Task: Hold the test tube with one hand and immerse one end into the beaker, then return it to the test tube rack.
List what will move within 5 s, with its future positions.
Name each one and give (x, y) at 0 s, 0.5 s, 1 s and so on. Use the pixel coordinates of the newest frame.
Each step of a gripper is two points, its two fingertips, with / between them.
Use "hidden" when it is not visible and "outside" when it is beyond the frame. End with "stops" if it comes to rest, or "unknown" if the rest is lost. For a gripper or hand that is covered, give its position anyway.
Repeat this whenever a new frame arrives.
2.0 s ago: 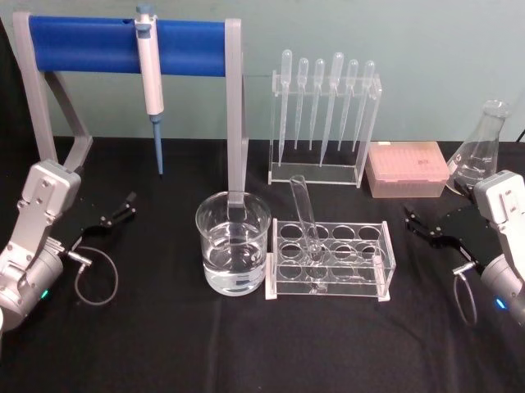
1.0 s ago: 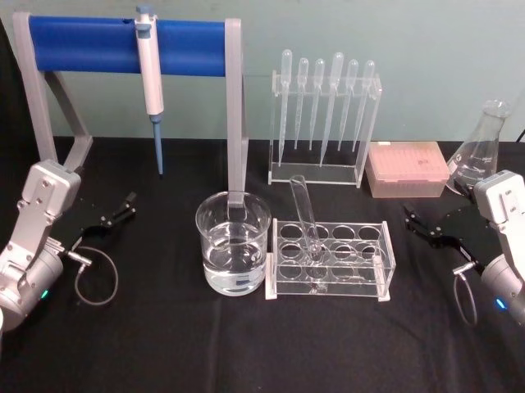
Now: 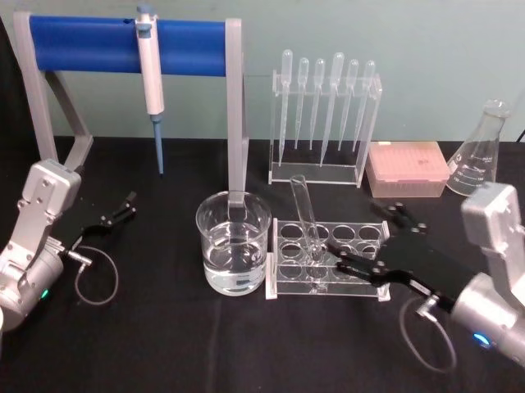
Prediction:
glass test tube: (309, 232) (309, 232) (314, 220) (319, 208) (323, 196) (327, 186) (330, 176) (332, 170) stops
robot's right gripper: (330, 248)/(371, 209) (292, 233)/(324, 197) (285, 233)/(308, 203) (294, 215)/(303, 203) (308, 176)/(317, 167) (317, 153)/(326, 144) stops

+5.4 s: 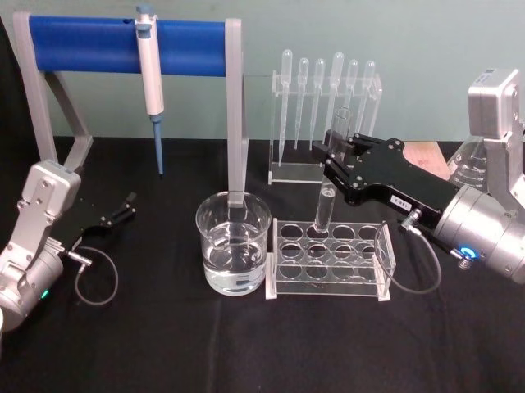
glass test tube: (332, 170) (329, 168) (315, 156) (257, 150) (236, 191) (232, 211) (231, 218) stops
robot's right gripper: (317, 153)/(327, 144) (317, 153)/(327, 144) (307, 142)/(317, 133) (232, 127)/(242, 117) (216, 176)/(225, 167) (215, 203)/(223, 194) stops

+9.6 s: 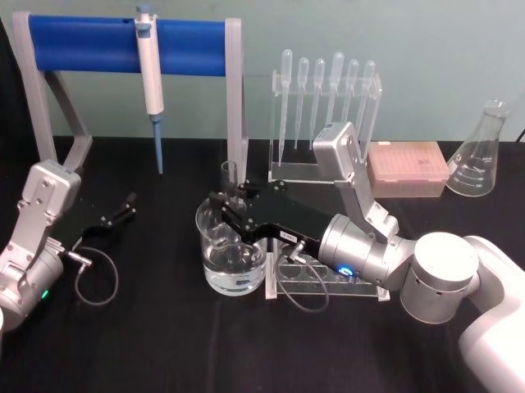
glass test tube: (231, 218) (231, 218) (231, 218) (231, 218) (231, 218) (231, 218) (231, 218) (231, 218) (231, 218) (232, 191) (259, 185)
robot's right gripper: (215, 201)/(223, 192) (215, 201)/(223, 192) (215, 201)/(223, 192) (215, 201)/(223, 192) (215, 201)/(223, 192) (215, 201)/(223, 192) (215, 201)/(223, 192) (215, 201)/(223, 192) (215, 201)/(223, 192) (213, 180)/(222, 170) (229, 111)/(239, 100)

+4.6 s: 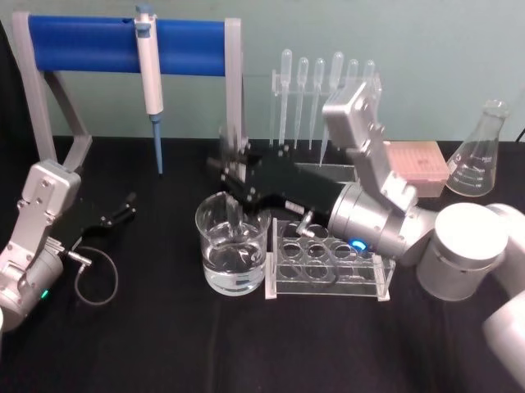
glass test tube: (232, 184) (265, 186) (298, 187) (319, 193) (320, 207) (318, 223) (313, 230) stops
robot's right gripper: (213, 167)/(222, 156) (247, 108)/(258, 97) (297, 154)/(308, 145) (304, 175)/(314, 166) (307, 188)/(317, 180) (302, 205)/(311, 197) (293, 215)/(303, 205) (303, 242)/(332, 216) (390, 239)/(439, 214) (419, 229)/(471, 210) (418, 229)/(470, 210)

